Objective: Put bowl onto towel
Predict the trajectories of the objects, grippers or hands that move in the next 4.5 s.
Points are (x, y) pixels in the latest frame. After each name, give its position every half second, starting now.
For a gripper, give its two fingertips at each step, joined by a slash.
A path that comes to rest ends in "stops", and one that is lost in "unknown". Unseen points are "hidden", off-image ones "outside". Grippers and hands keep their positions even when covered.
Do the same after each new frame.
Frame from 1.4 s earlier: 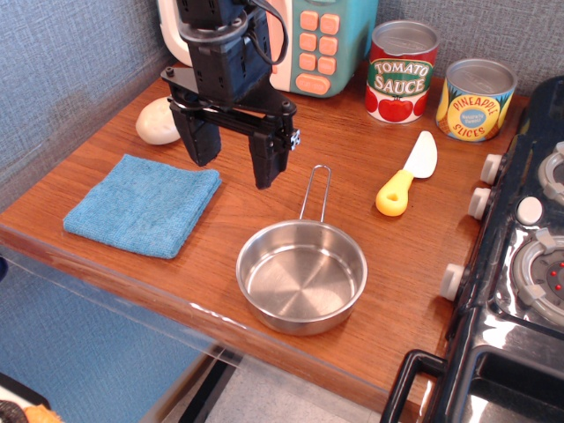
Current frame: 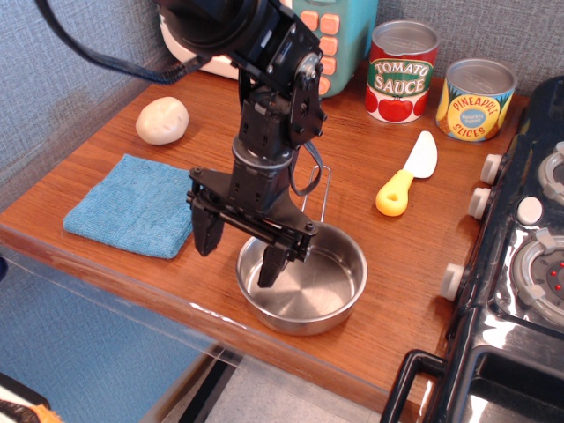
steel pan with wire handle: (302, 273) (302, 273) (290, 277) (309, 249) (307, 204) (254, 179) (190, 184) (138, 188) (133, 196) (131, 200)
black robot gripper: (205, 254)/(265, 286) (206, 258)/(254, 282) (219, 269)/(235, 276) (237, 236)/(253, 244) (234, 192)/(249, 200) (184, 172)/(198, 179) (124, 178)/(138, 184) (74, 182)/(89, 187) (69, 179)/(101, 185) (98, 140)/(151, 156)

